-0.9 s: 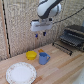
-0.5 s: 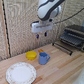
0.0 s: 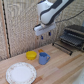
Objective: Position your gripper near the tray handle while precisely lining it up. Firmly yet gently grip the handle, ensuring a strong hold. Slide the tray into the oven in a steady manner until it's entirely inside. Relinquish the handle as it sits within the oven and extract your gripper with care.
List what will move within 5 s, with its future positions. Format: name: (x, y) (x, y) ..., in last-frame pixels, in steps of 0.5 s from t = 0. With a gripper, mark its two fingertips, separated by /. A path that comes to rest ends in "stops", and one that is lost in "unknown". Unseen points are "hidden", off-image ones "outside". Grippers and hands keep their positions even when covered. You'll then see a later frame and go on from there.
grey ridged oven tray: (72, 39) (72, 39) (72, 39) (72, 39) (72, 39) (72, 39) (72, 39) (72, 39) (73, 39) (73, 39) (74, 38)
gripper: (49, 35)/(43, 38) (53, 35)/(47, 39) (57, 36)/(51, 41) (60, 37)/(56, 43) (64, 37)/(60, 43) (66, 38)/(62, 43) (67, 38)/(63, 43) (67, 39)/(64, 43) (67, 42)/(66, 42) (67, 42)/(67, 43) (68, 41)/(68, 41)

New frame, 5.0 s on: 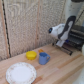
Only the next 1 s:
grey ridged oven tray: (74, 38) (76, 37) (79, 36)
gripper: (68, 41)/(68, 41) (70, 40)/(70, 40) (73, 39)/(73, 39)

